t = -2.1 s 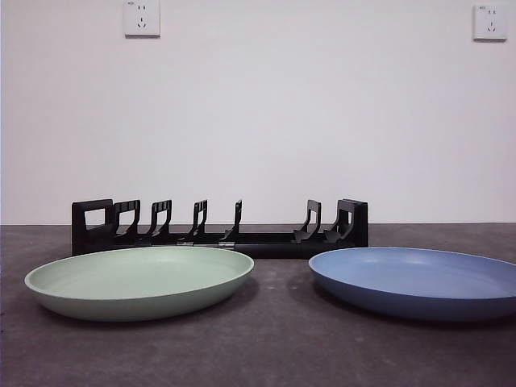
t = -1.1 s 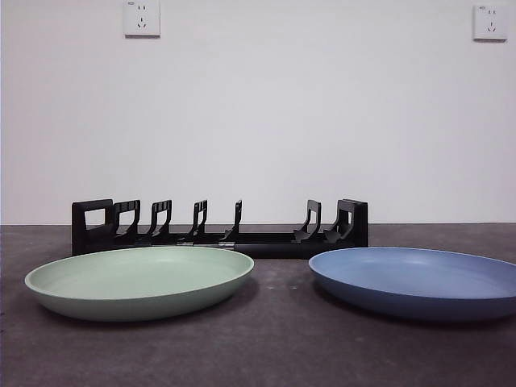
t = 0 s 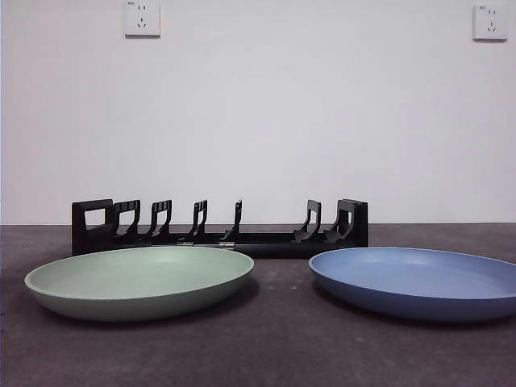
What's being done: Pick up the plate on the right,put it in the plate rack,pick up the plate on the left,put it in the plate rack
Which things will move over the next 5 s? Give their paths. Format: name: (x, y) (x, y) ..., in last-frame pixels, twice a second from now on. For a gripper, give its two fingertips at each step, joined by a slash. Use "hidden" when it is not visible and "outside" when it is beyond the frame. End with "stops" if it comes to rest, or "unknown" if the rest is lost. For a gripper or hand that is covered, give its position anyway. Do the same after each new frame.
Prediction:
blue plate: (422, 282) (422, 282) (422, 282) (422, 282) (422, 282) (422, 282) (413, 280) (378, 128) (246, 40) (230, 17) (231, 14)
left gripper: outside outside outside outside outside outside outside outside outside (98, 29)/(122, 12) (133, 33)/(145, 21)
right gripper: outside outside outside (480, 151)/(514, 168) (476, 238)/(514, 250) (489, 268)/(514, 276) (490, 277)/(500, 279) (450, 115)/(456, 117) (331, 34)/(337, 45) (314, 23)/(318, 46) (311, 15)/(316, 47)

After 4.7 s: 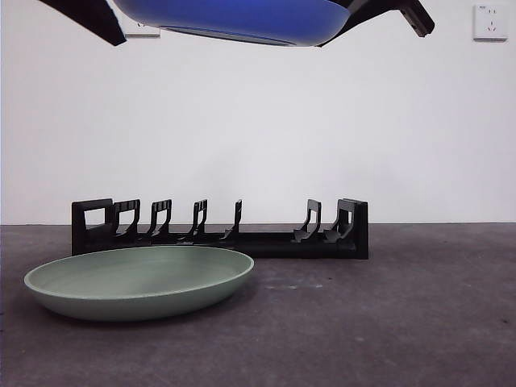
blue plate: (231, 15) (229, 14) (192, 38) (156, 36) (155, 87) (152, 139) (148, 177) (149, 184) stops
left gripper: (121, 42)/(142, 23) (143, 26)/(147, 19) (141, 28)/(144, 23) (151, 1)/(148, 1) (159, 56)/(154, 56) (162, 112)/(156, 112) (159, 151)/(153, 152) (158, 137)/(148, 142) (156, 112)/(143, 119) outside outside
right gripper: (314, 21)/(318, 46) (308, 9)/(315, 48) (310, 0)/(321, 53) outside outside outside outside outside outside (278, 99)/(326, 115) (226, 216)/(277, 233)

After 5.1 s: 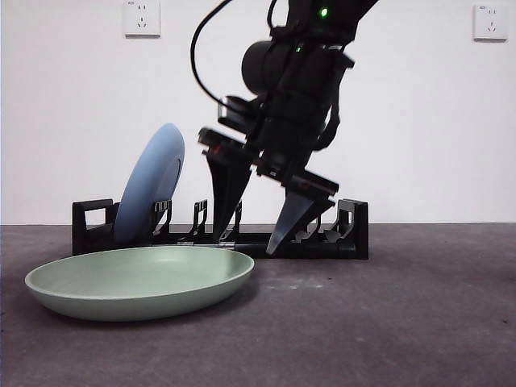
green plate: (139, 282) (139, 282) (136, 287) (173, 176) (252, 100) (253, 36) (245, 21) (247, 13) (249, 15) (252, 37) (246, 84)
left gripper: outside outside outside outside outside (134, 20)/(157, 1) (146, 21)/(154, 12) (168, 6)/(171, 2) (171, 5)/(173, 1) outside (260, 81)/(253, 81)
right gripper: (217, 240)/(269, 253) (226, 270)/(263, 277) (236, 265)/(248, 267) (270, 165)/(275, 167) (341, 92)/(346, 98) (347, 67)/(352, 86) (334, 49)/(343, 82) (326, 27)/(342, 85) (335, 13)/(352, 59) (359, 0)/(377, 8) outside

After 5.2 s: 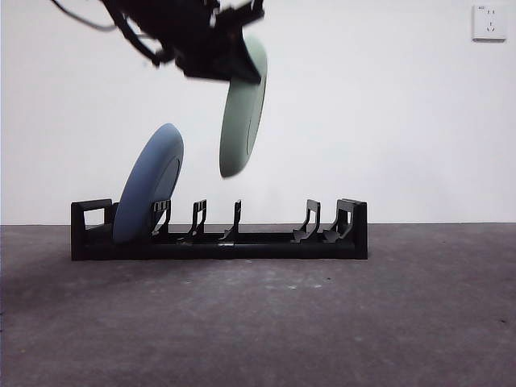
green plate: (244, 106) (232, 159) (223, 184) (225, 186) (230, 187) stops
left gripper: (260, 81)/(253, 81) (251, 136)/(246, 136) (245, 164)/(239, 164) (247, 167)/(238, 168) (251, 159)/(233, 162) (235, 102)/(216, 108) (196, 27)/(176, 36) outside outside outside outside
right gripper: outside (461, 0)/(471, 19) (451, 0)/(461, 36) (448, 0)/(459, 35) (447, 0)/(457, 35) (440, 0)/(450, 32) (426, 0)/(436, 23) (401, 0)/(410, 4) outside outside outside

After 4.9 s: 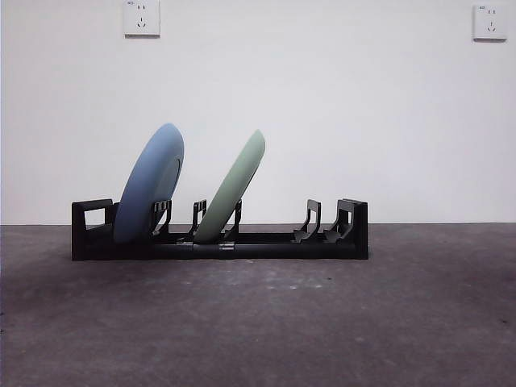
right gripper: outside (439, 22)/(445, 25) (445, 26)/(453, 29) (445, 27)/(453, 29) (444, 26)/(452, 29) (443, 21)/(451, 23) (454, 6)/(461, 9) outside outside outside outside

